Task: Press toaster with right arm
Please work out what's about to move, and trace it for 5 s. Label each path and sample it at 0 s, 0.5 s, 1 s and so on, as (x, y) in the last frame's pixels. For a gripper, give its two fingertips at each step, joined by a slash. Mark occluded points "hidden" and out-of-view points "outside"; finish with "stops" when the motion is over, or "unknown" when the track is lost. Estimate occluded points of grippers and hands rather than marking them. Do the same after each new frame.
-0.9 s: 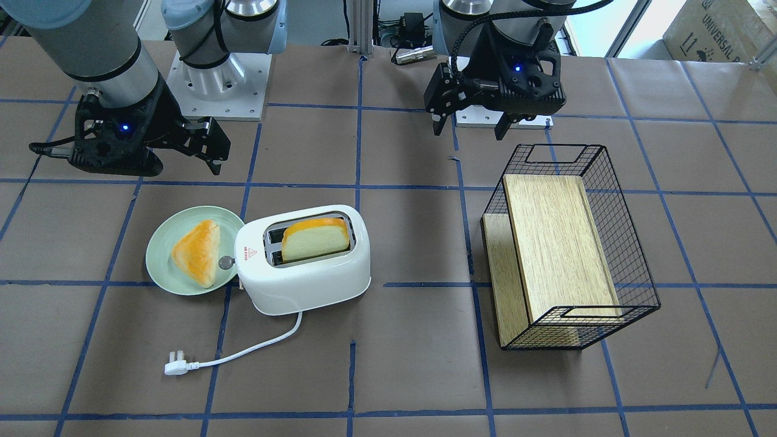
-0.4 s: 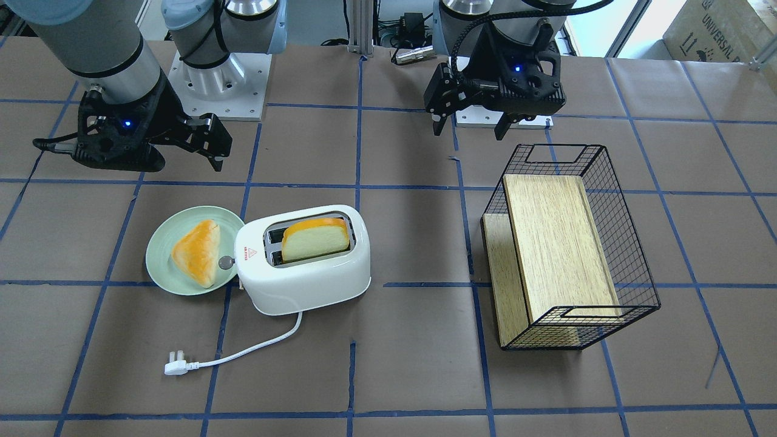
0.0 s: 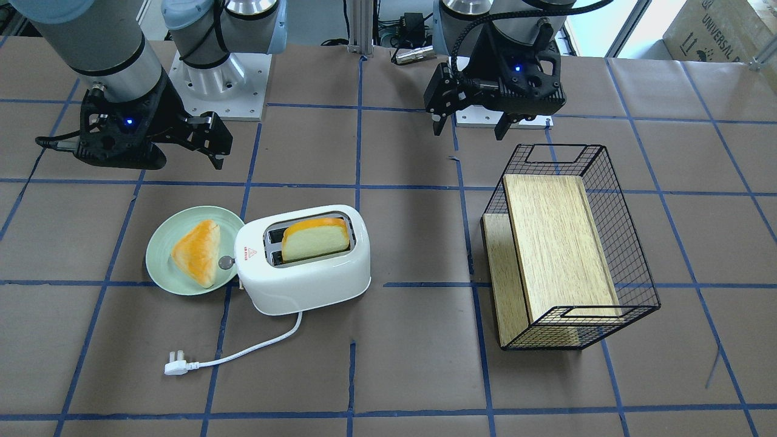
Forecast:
left gripper: (155, 166)/(220, 168) (164, 174)/(212, 175) (169, 187)/(182, 187) (180, 216)/(185, 215) (197, 240)/(202, 237) (210, 250)/(214, 247) (223, 260)/(226, 256) (224, 264)/(227, 260) (225, 267)/(227, 264) (226, 271)/(228, 267) (227, 275)/(229, 271)

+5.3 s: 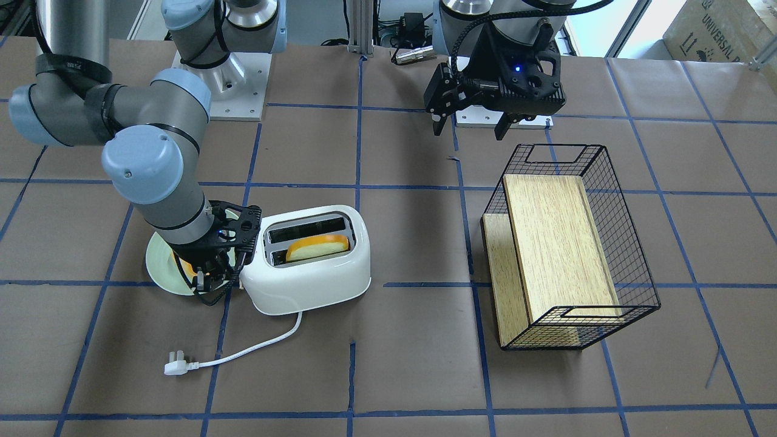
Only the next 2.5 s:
grey toaster lever: (231, 279) (226, 262) stops
left gripper: (227, 277)/(229, 273) (216, 243)/(220, 239) (200, 203)/(211, 198) (184, 187)/(216, 184) (169, 170)/(221, 170) (159, 160)/(225, 161)

